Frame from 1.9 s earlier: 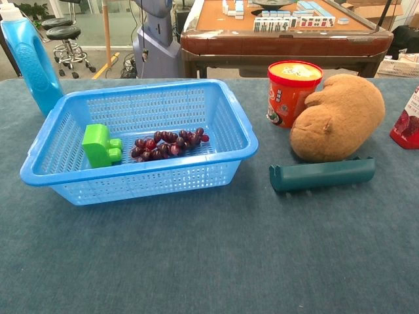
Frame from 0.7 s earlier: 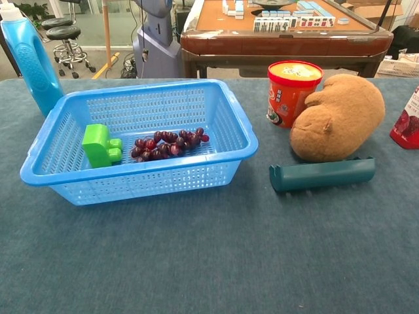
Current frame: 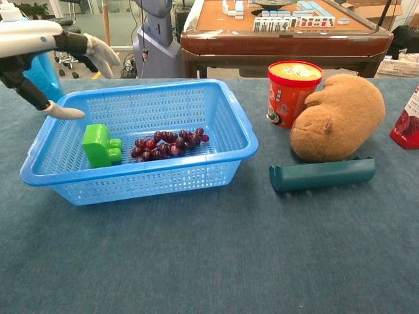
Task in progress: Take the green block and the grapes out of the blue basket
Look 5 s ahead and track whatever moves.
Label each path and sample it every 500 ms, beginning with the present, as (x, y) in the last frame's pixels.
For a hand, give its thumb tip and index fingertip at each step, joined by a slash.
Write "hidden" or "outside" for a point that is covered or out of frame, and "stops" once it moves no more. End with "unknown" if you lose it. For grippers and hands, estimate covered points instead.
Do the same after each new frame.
green toy block: (101, 146) (101, 146) (101, 146) (101, 146) (101, 146) (101, 146) (106, 142) (85, 108) (39, 77) hidden (4, 132)
left robot hand: (84, 115)/(120, 64) (103, 132)/(138, 88) (93, 147)/(127, 107) (88, 152)/(121, 114) (88, 158)/(119, 122) (90, 161)/(118, 129) (96, 158)/(119, 129) (76, 127)/(99, 94) (33, 98)/(55, 61) outside outside

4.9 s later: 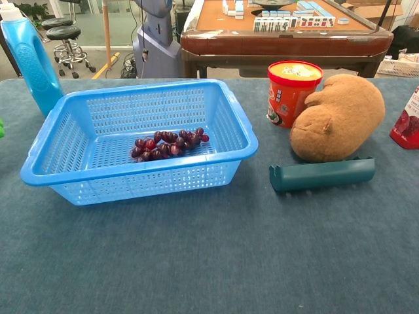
green toy block: (1, 128) (16, 147) stops
right robot hand: outside outside outside (418, 86)/(365, 35) (306, 95)/(257, 42) (204, 111)/(163, 63) (176, 135)/(143, 96) (165, 153)/(135, 119) (167, 162)/(136, 132) (164, 154)/(153, 136) (158, 147)/(150, 131)

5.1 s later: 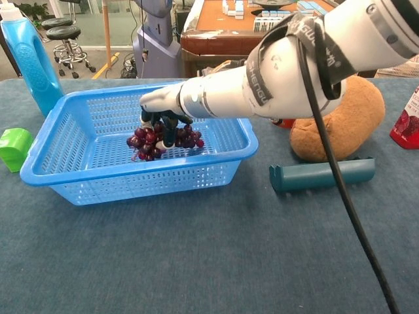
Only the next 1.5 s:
bunch of purple grapes: (163, 139) (168, 80) (264, 69) (277, 152)
right robot hand: (157, 146)/(149, 130) (162, 88)/(151, 63) (261, 71)/(249, 46) (295, 79)/(259, 35)

